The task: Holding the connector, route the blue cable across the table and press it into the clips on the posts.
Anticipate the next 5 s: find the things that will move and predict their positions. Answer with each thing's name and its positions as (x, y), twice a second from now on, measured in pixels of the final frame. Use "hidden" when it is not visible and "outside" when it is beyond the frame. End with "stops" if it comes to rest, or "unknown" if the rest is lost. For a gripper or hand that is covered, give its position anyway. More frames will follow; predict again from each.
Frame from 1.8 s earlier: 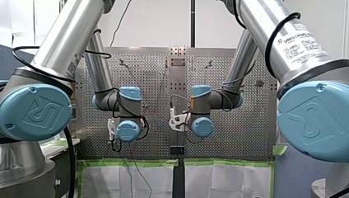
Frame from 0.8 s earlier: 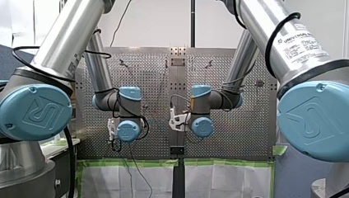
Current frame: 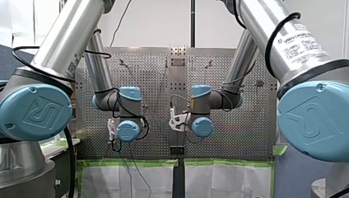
blue cable with connector: (144, 178) (144, 178) (144, 178) (144, 179) (143, 179) (143, 179) (142, 176) (141, 165) (137, 155) (134, 147) (131, 139)
robot's left gripper: (142, 120) (142, 120) (142, 119) (143, 119) (142, 121) (140, 125) (142, 119) (138, 103) (129, 91) (124, 80) (116, 66)
robot's right gripper: (186, 118) (186, 118) (187, 118) (187, 132) (188, 136) (188, 136) (185, 126) (177, 104) (171, 82) (167, 71) (162, 70)

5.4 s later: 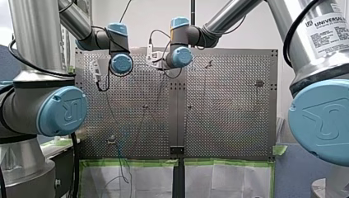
blue cable with connector: (130, 135) (129, 134) (128, 133) (127, 131) stops
robot's left gripper: (117, 63) (115, 61) (115, 63) (110, 63) (112, 63) (110, 60) (111, 63) (112, 66) (110, 68) (111, 72) (112, 75)
robot's right gripper: (159, 65) (156, 64) (153, 69) (152, 68) (149, 58) (148, 55) (149, 57) (150, 60) (152, 62) (152, 63) (153, 66)

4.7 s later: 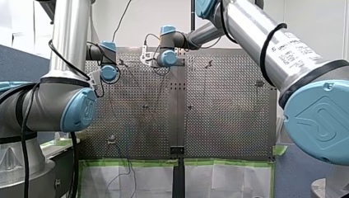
robot's left gripper: (111, 73) (112, 74) (113, 76) (115, 67) (124, 63) (127, 62) (130, 62) (131, 64) (130, 65) (128, 71) (128, 86)
robot's right gripper: (153, 64) (153, 68) (152, 68) (153, 69) (153, 69) (153, 69) (154, 69) (154, 69) (154, 70) (155, 76) (157, 84)

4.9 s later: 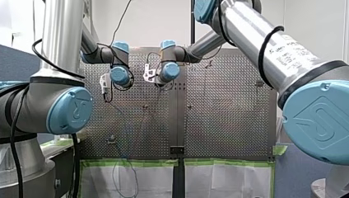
blue cable with connector: (127, 131) (128, 130) (128, 131) (129, 131) (130, 129) (131, 126) (133, 124) stops
robot's left gripper: (128, 82) (130, 92) (131, 102) (132, 109) (134, 110) (135, 108) (134, 109) (133, 110) (133, 114) (133, 110) (135, 108)
robot's right gripper: (157, 83) (158, 92) (158, 101) (157, 105) (160, 106) (164, 106) (168, 105) stops

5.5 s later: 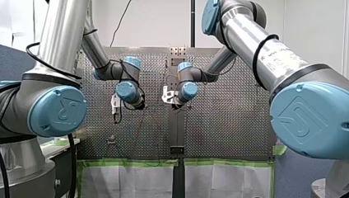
blue cable with connector: (135, 121) (135, 121) (136, 121) (136, 121) (136, 121) (136, 121) (136, 121) (136, 120) (137, 118) (138, 112) (139, 107)
robot's left gripper: (143, 103) (158, 101) (159, 101) (158, 103) (159, 102) (159, 109) (158, 109) (158, 107) (155, 96) (154, 84) (153, 70)
robot's right gripper: (174, 106) (177, 106) (178, 106) (180, 106) (180, 106) (179, 106) (180, 106) (179, 106) (180, 96) (182, 86) (185, 72)

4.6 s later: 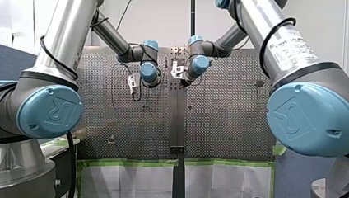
blue cable with connector: (138, 111) (139, 106) (141, 100) (142, 98) stops
robot's left gripper: (154, 82) (152, 67) (152, 55) (155, 65) (154, 65) (154, 61) (157, 65) (157, 66) (157, 69) (154, 68) (153, 70)
robot's right gripper: (182, 84) (186, 69) (188, 50) (189, 44) (189, 54) (189, 54) (190, 56) (191, 58) (196, 59) (199, 62) (200, 62)

